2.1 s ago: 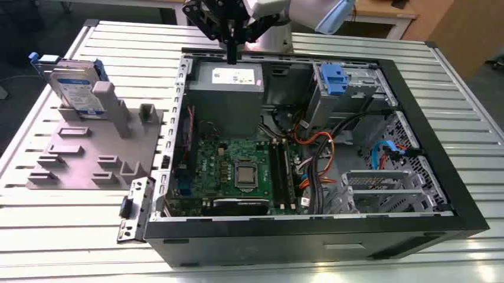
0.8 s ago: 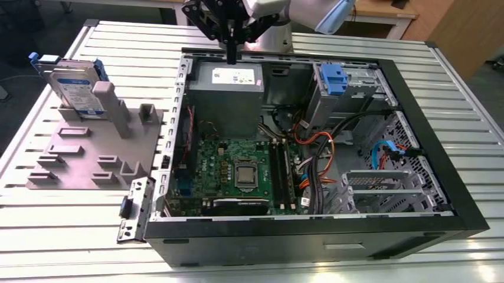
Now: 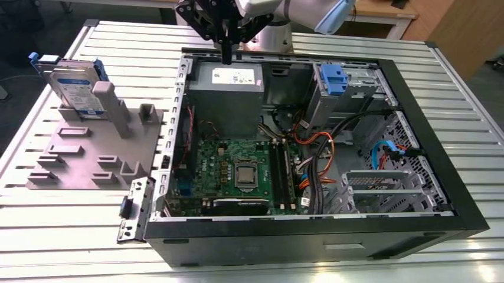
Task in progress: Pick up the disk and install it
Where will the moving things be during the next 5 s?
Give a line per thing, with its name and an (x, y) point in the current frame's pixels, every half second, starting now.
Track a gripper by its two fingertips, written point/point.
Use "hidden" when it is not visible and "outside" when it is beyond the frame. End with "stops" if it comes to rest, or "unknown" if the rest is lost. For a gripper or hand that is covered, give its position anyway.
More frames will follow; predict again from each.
gripper: (228, 61)/(227, 61) (226, 61)/(226, 61) (225, 61)/(225, 61) (224, 61)/(224, 61) (224, 62)/(223, 62) (223, 62)/(222, 62) (222, 62)/(222, 62) (220, 62)/(220, 62) (218, 62)/(217, 62) stops

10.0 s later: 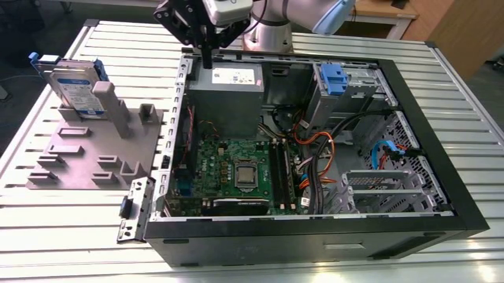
gripper: (209, 65)/(209, 65) (208, 66)/(207, 66) (207, 66)/(206, 66) (206, 67)/(205, 67) (205, 67)/(204, 67) (204, 67)/(204, 67) (201, 67)/(201, 67) (196, 66)/(196, 66) (192, 65)/(191, 65) stops

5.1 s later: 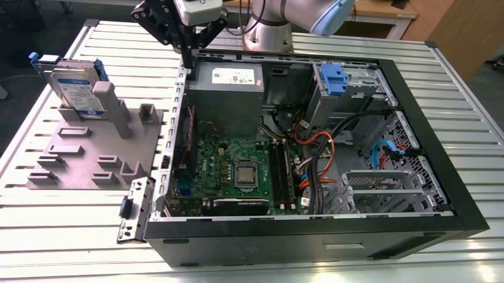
gripper: (190, 65)/(190, 65) (189, 65)/(189, 65) (185, 65)/(184, 65) (181, 65)/(181, 65) (181, 65)/(181, 65) (181, 65)/(181, 65) (181, 65)/(180, 65) (176, 64)/(176, 64) (170, 64)/(169, 64) (167, 64)/(167, 64) (165, 64)/(165, 64)

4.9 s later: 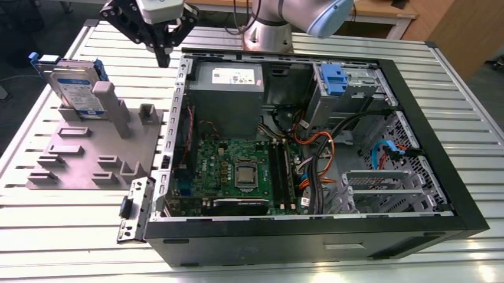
gripper: (166, 64)/(165, 64) (164, 64)/(164, 64) (163, 64)/(163, 64) (162, 64)/(162, 64) (162, 64)/(161, 64) (160, 64)/(160, 64) (158, 64)/(157, 64) (155, 64)/(154, 64) (152, 64)/(151, 64) stops

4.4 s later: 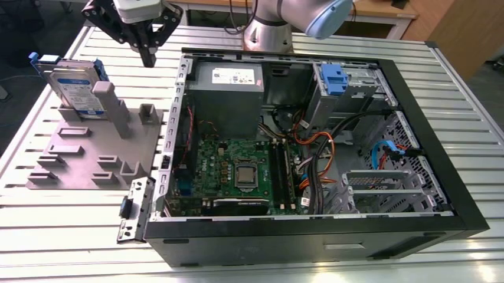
gripper: (151, 64)/(151, 64) (151, 64)/(150, 64) (149, 64)/(149, 64) (146, 63)/(146, 63) (146, 63)/(146, 63) (146, 63)/(145, 63) (143, 63)/(143, 63) (139, 63)/(138, 63) (133, 63)/(133, 63) (128, 63)/(128, 63) (128, 63)/(128, 62)

